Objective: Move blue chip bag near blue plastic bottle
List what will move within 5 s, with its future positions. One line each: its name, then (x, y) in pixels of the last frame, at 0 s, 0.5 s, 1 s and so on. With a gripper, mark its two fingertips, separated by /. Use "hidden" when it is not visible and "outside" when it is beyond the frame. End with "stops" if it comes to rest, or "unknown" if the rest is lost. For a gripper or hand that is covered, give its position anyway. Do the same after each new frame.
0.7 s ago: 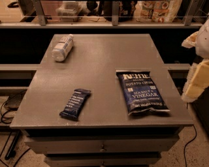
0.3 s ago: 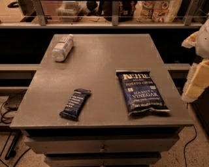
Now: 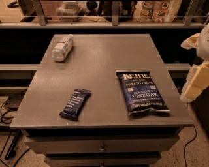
blue chip bag: (141, 92) (141, 92) (141, 92) (141, 92) (141, 92) (140, 89) (138, 86) (130, 72) (118, 57) (106, 51) (97, 43)
robot gripper with yellow fingers: (182, 46)/(183, 99) (172, 54)/(173, 105) (163, 61)/(165, 109) (155, 68)/(156, 111) (147, 75)/(148, 113) (143, 78)/(145, 103) (138, 82)/(141, 94) (131, 67)/(134, 79) (120, 51)/(122, 63) (108, 45)/(110, 56) (99, 40)/(100, 49)

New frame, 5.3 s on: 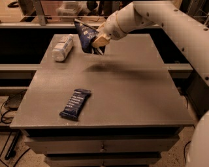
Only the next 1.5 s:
blue chip bag: (90, 38) (84, 36) (80, 46) (76, 57)
clear plastic bottle with label: (63, 48) (63, 48) (61, 47) (58, 47)
robot gripper with yellow fingers: (92, 37)/(93, 45) (87, 35)/(87, 43) (88, 28)/(84, 48) (92, 21)/(83, 54)

